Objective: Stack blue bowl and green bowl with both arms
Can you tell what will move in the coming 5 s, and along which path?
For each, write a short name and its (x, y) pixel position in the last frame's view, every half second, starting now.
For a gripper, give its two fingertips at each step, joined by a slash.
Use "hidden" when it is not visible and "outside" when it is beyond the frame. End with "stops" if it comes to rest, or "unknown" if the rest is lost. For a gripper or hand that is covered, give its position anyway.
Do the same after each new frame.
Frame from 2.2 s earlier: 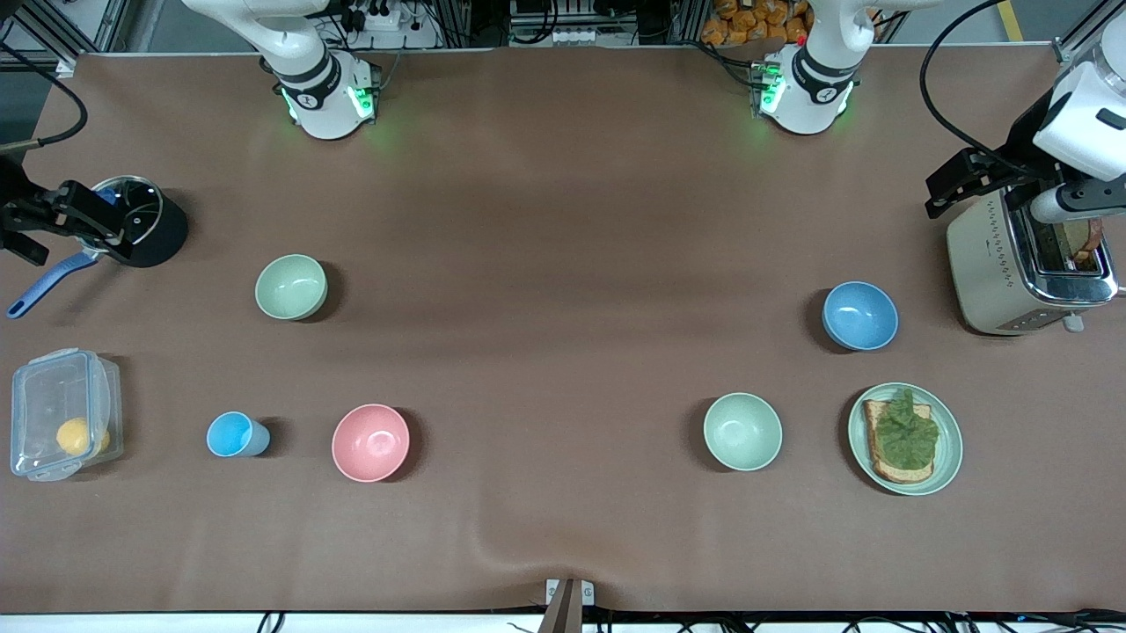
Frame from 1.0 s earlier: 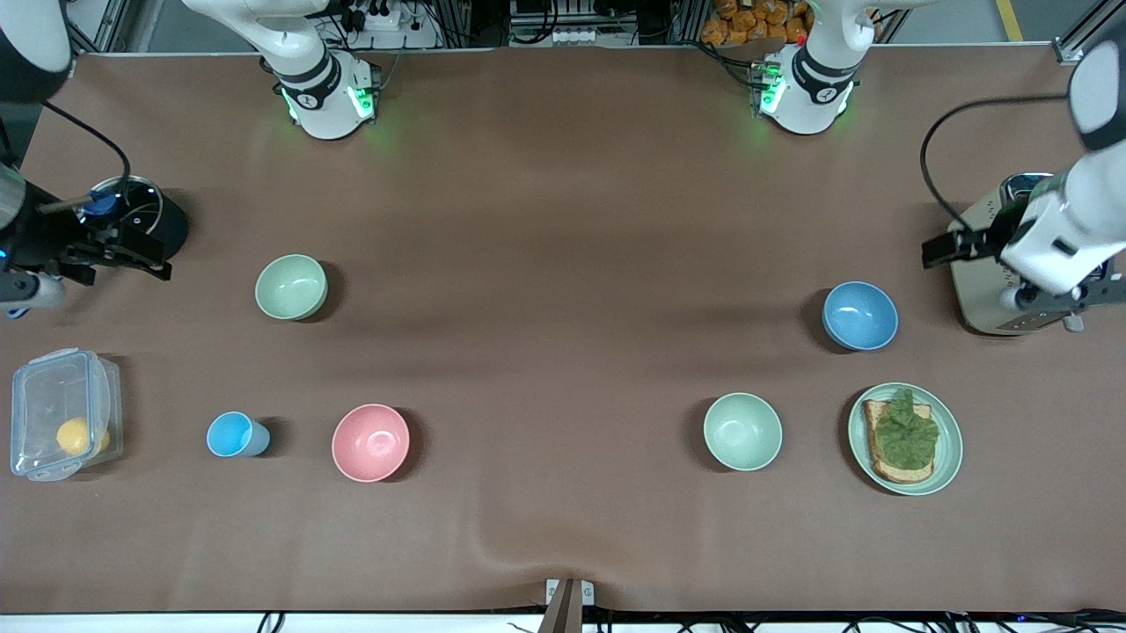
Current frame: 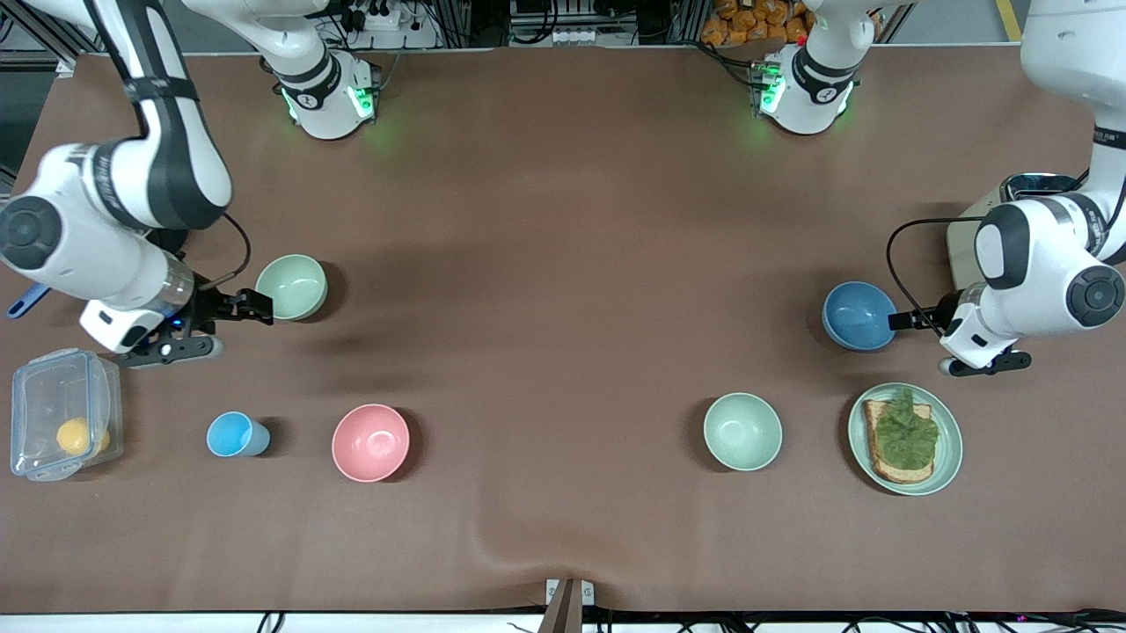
green bowl: (290, 287) (290, 287) (290, 287) (293, 285) (298, 283) (303, 280) (304, 280) (306, 280) (321, 281) (395, 275) (469, 269)
blue bowl: (860, 316) (860, 316) (860, 316) (863, 320) (866, 326) (869, 331) stops
robot's left gripper: (893, 323)/(940, 316) (883, 323)/(927, 316) (881, 321)/(907, 317) (887, 320)/(895, 319) (891, 321)/(894, 321) (896, 328)/(899, 328) (906, 335)/(909, 335) stops
robot's right gripper: (214, 329)/(267, 320) (203, 323)/(250, 314) (226, 322)/(257, 314) (241, 315)/(266, 307) (252, 306)/(272, 299) (268, 298)/(289, 290) (266, 301)/(290, 291) (257, 303)/(282, 292) (296, 293)/(297, 293) (352, 290)/(353, 290) (437, 274)/(438, 274)

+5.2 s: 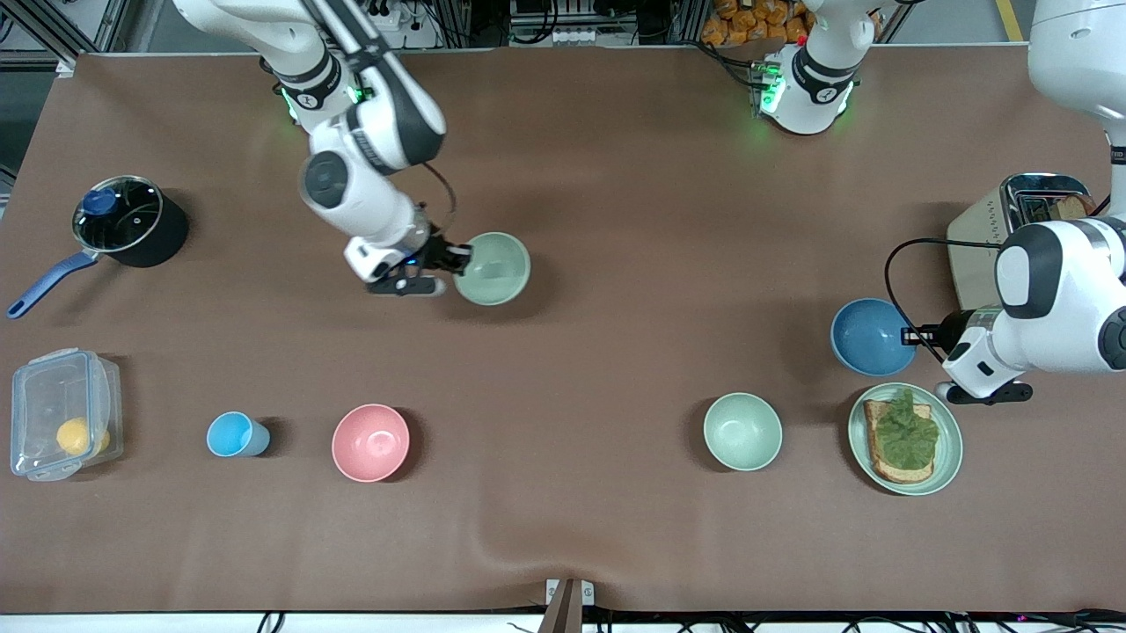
green bowl: (491, 267) (537, 264) (557, 266) stops
blue bowl: (874, 336) (874, 338) (874, 338) (871, 337) (840, 334) (771, 326) (703, 304) (649, 278) (610, 259) (584, 251) (567, 250)
robot's left gripper: (905, 335)/(907, 335) (906, 336)/(908, 336) (906, 336)/(908, 336) (906, 336)/(908, 336) (873, 332)/(876, 331) (803, 316)/(806, 315) (735, 295)/(738, 294) (680, 268)/(683, 268) (640, 256)/(643, 256) (611, 247)/(614, 247) (599, 248)/(602, 248)
robot's right gripper: (459, 271)/(460, 271) (509, 263)/(510, 263) (527, 265)/(529, 265) (518, 266)/(540, 269) (493, 271)/(531, 288) (468, 278)/(494, 314) (487, 277)/(503, 318) (500, 282)/(512, 323) (519, 272)/(532, 312) stops

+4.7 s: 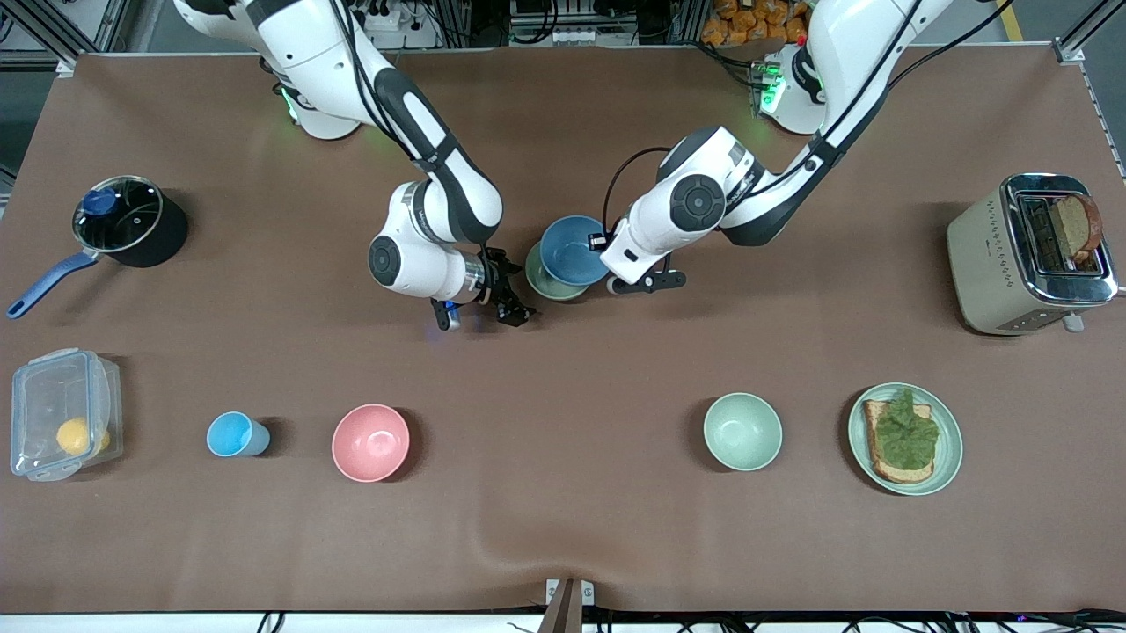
blue bowl: (575, 250) (559, 250) (558, 255) (557, 260) stops
robot's left gripper: (607, 248)/(610, 247) (589, 247)/(591, 247) (587, 255)/(589, 255) (586, 258)/(588, 257) (582, 259)/(593, 258) (567, 264)/(608, 258) (579, 267)/(626, 260) (668, 270)/(722, 256) (765, 266)/(825, 246) (852, 268)/(917, 249) (923, 258)/(995, 247)
robot's right gripper: (519, 271)/(532, 310) (519, 272)/(532, 311) (519, 272)/(531, 311) (519, 272)/(531, 311) (519, 272)/(531, 311) (519, 272)/(531, 311) (519, 272)/(531, 312) (511, 272)/(527, 311) (462, 262)/(484, 301) (352, 248)/(386, 284) (239, 241)/(282, 266)

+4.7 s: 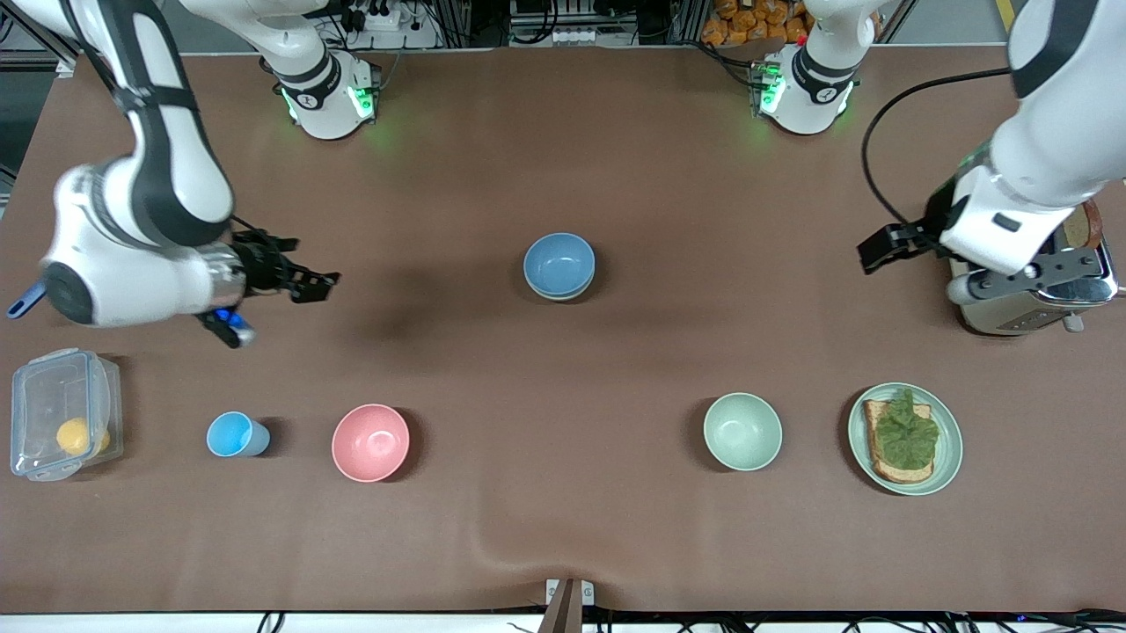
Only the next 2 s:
robot's left gripper: (869, 267)/(935, 252) (944, 245)/(1018, 234) (950, 231)/(1025, 226) (947, 224)/(1023, 220) (945, 218)/(1021, 214)
robot's right gripper: (297, 245)/(335, 276) (181, 244)/(225, 266) (96, 254)/(148, 272) (88, 252)/(156, 263) (61, 257)/(133, 256)

